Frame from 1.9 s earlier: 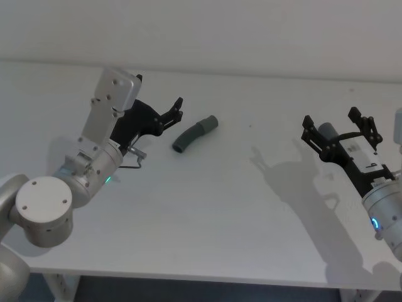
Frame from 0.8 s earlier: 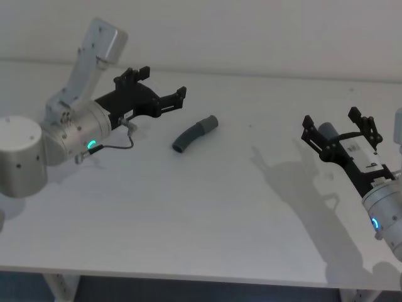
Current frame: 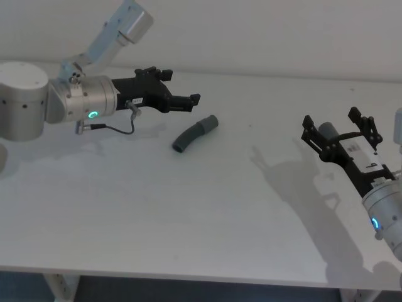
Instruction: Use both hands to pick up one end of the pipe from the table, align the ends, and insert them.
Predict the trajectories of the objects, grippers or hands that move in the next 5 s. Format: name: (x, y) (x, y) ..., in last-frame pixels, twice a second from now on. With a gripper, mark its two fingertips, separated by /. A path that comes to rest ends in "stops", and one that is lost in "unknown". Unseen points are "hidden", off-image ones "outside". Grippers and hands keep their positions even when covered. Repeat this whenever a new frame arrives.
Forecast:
robot's left gripper: (172, 74)/(198, 99) (173, 74)/(198, 101) (176, 84)/(200, 109) (180, 93)/(204, 118) (187, 98)/(210, 122) (192, 103)/(215, 127) (195, 109)/(218, 132) (197, 113)/(220, 136) (199, 116)/(222, 139) (202, 118)/(224, 141) (204, 120)/(226, 141)

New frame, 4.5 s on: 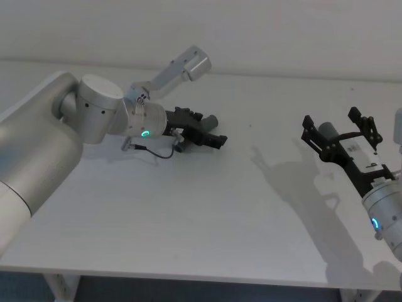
robot's left gripper: (202, 118)/(224, 141) (204, 120)/(226, 141) (209, 125)/(221, 137) stops
robot's right gripper: (307, 117)/(351, 108) (307, 117)/(351, 108) (307, 117)/(351, 108) (307, 117)/(351, 108) (307, 112)/(351, 101) (303, 100)/(347, 81) (305, 106)/(345, 84) (319, 124)/(356, 105) (321, 135)/(354, 115) (321, 144)/(353, 124) (321, 150)/(352, 130)

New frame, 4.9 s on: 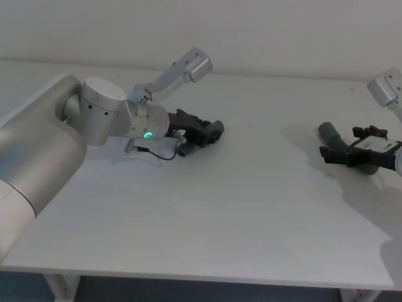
gray hose with white connector: (203, 136) (203, 136) (203, 136) (203, 136) (203, 136) (204, 134) (205, 130) (206, 126) (204, 120) (205, 119) (216, 121)
gray hose with wide socket: (346, 151) (346, 151) (346, 151) (346, 151) (346, 151) (345, 148) (344, 142) (343, 135) (343, 128) (343, 141) (341, 157)
robot's left gripper: (210, 127)/(219, 135) (210, 127)/(219, 135) (210, 127)/(219, 135) (210, 127)/(219, 135) (210, 127)/(219, 135) (210, 127)/(219, 135) (210, 127)/(219, 134) (215, 116)/(223, 124) (213, 112)/(220, 122) (217, 110)/(222, 121) (231, 113)/(235, 125)
robot's right gripper: (321, 149)/(352, 129) (321, 151)/(351, 132) (321, 153)/(351, 135) (321, 155)/(352, 138) (325, 154)/(348, 141) (333, 151)/(342, 146) (333, 150)/(341, 145) (332, 132)/(341, 127) (334, 128)/(341, 121) (337, 146)/(342, 138) (340, 164)/(342, 154)

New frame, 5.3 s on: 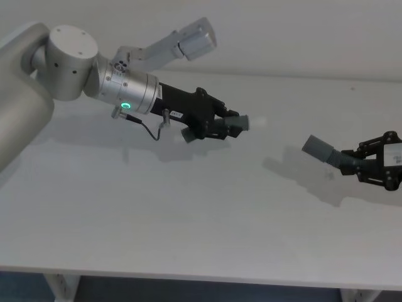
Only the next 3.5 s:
gray hose with white connector: (221, 125) (227, 129) (232, 131) (234, 132) (236, 134) (238, 137) (240, 140) (241, 142)
gray hose with wide socket: (340, 159) (337, 163) (331, 165) (325, 163) (321, 160) (319, 156) (318, 152) (317, 151)
robot's left gripper: (238, 119)/(240, 131) (245, 123)/(246, 135) (249, 124)/(250, 136) (252, 126)/(252, 138) (254, 128)/(255, 140) (256, 130)/(257, 142) (258, 134)/(258, 146) (259, 137)/(259, 149)
robot's right gripper: (340, 167)/(341, 156) (339, 170)/(339, 158) (332, 174)/(333, 163) (325, 172)/(326, 160) (322, 169)/(323, 157) (319, 165)/(320, 154) (318, 161)/(319, 149) (317, 159)/(318, 148)

